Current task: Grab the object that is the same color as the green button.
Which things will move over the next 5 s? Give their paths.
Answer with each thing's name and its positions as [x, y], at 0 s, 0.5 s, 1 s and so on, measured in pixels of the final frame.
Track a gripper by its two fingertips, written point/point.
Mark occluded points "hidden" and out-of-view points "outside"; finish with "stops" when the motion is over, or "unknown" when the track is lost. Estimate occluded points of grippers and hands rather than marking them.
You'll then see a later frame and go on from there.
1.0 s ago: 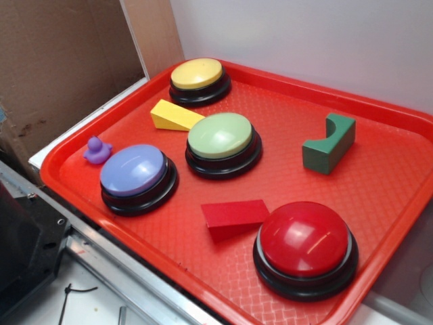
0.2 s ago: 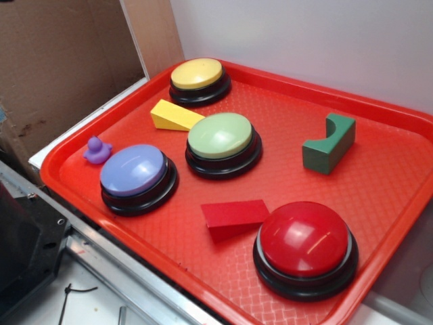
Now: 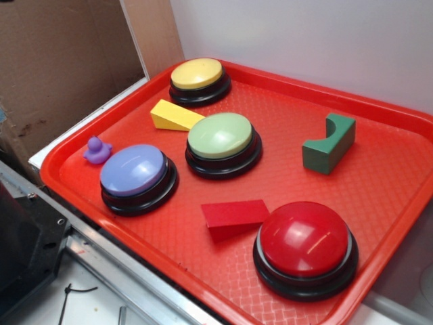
green arch block: [329, 144] [329, 144] [329, 144] [329, 144] [329, 144] [329, 144] [329, 144] [329, 144] [325, 142] [316, 138] [304, 127]
robot's right gripper: outside outside outside outside outside outside [282, 61]/[334, 85] [285, 97]/[334, 117] [302, 121]/[352, 138] [297, 148]/[333, 164] [301, 133]/[322, 143]

